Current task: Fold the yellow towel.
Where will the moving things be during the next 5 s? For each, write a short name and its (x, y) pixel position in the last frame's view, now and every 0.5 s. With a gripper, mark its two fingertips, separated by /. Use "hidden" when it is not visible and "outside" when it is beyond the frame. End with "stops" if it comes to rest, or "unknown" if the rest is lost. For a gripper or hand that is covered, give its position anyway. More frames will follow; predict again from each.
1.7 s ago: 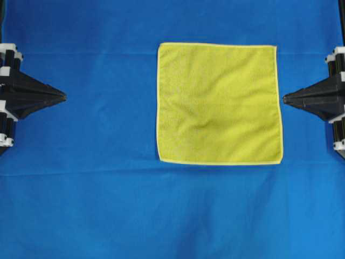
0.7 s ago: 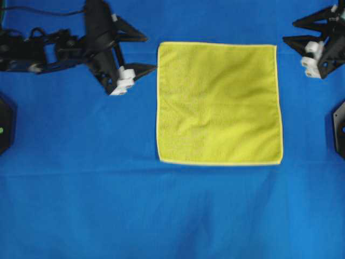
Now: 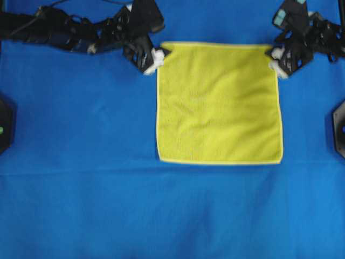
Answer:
yellow towel: (219, 104) (219, 103) (219, 100) (218, 101) (218, 115) (218, 124) (218, 127) stops
robot's left gripper: (165, 25)/(178, 52) (170, 40)/(173, 46) (170, 38)/(171, 42) (170, 36)/(171, 39) (167, 85)/(168, 89) (164, 135)/(163, 139) (168, 143)/(168, 147) (175, 131)/(171, 159) (174, 96)/(174, 124) (172, 92)/(174, 118) (167, 94)/(169, 118)
robot's right gripper: (262, 57)/(278, 35) (267, 48)/(272, 41) (270, 43)/(276, 36) (275, 41)/(281, 33) (277, 90)/(281, 82) (277, 139)/(280, 130) (279, 147)/(281, 138) (275, 155)/(283, 126) (274, 108)/(286, 82) (264, 105)/(277, 80) (261, 110)/(273, 87)

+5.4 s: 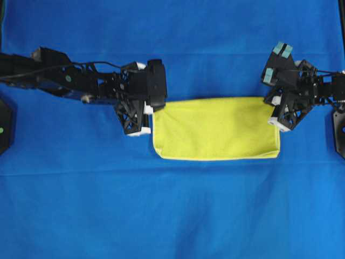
yellow towel: (217, 129) (214, 123) (214, 106) (212, 99) (209, 93) (209, 92) (209, 91) (213, 94) (214, 97) (203, 98) (192, 99)
robot's left gripper: (164, 104)/(164, 109) (165, 99)/(165, 104) (159, 89)/(160, 94) (160, 105)/(160, 111) (184, 146)/(183, 152) (199, 151)/(198, 157) (216, 153)/(215, 159) (248, 155)/(246, 161) (203, 155)/(203, 160) (186, 155)/(185, 160) (187, 143)/(183, 172)
robot's right gripper: (264, 104)/(268, 96) (269, 98)/(274, 90) (280, 81)/(285, 71) (274, 65)/(280, 55) (234, 27)/(239, 16) (200, 15)/(205, 4) (223, 17)/(229, 6) (254, 20)/(260, 10) (201, 30)/(206, 20) (180, 32)/(184, 22) (177, 44)/(188, 14)

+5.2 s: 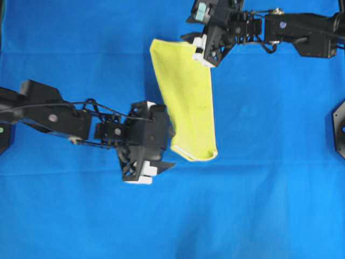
yellow towel: (188, 99) (185, 101) (182, 102) (181, 103) (181, 103) (181, 103) (181, 102) (181, 99) (184, 92) (186, 83) (187, 89)
robot's left gripper: (182, 137)/(178, 170) (146, 127)/(141, 161) (108, 97)/(104, 134) (99, 90)/(97, 125) (109, 70)/(112, 103) (144, 39)/(154, 66) (153, 33)/(165, 56) (157, 42)/(160, 47) (159, 40)/(161, 44) (162, 21)/(164, 25) (163, 37)/(164, 41)
robot's right gripper: (178, 42)/(189, 15) (206, 37)/(219, 7) (250, 73)/(259, 41) (254, 83)/(262, 52) (244, 65)/(256, 36) (209, 45)/(223, 20) (199, 57)/(212, 35) (208, 51)/(213, 43) (209, 47)/(215, 39) (216, 30)/(222, 22) (217, 38)/(223, 30)

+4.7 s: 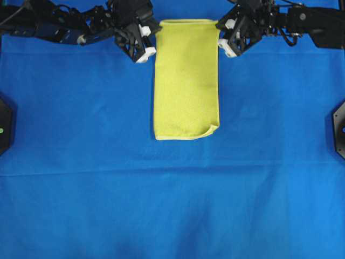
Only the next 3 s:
yellow towel: (187, 80) (187, 94) (187, 107) (185, 110) stops
robot's left gripper: (163, 21)/(165, 25) (162, 54)/(164, 59) (161, 106)/(161, 111) (162, 124)/(162, 129) (165, 119)/(164, 134) (155, 121)/(153, 138) (113, 110)/(111, 129)
robot's right gripper: (217, 28)/(223, 20) (218, 54)/(224, 45) (219, 95)/(223, 85) (214, 114)/(217, 105) (207, 129)/(214, 103) (220, 137)/(225, 108) (260, 110)/(266, 77)

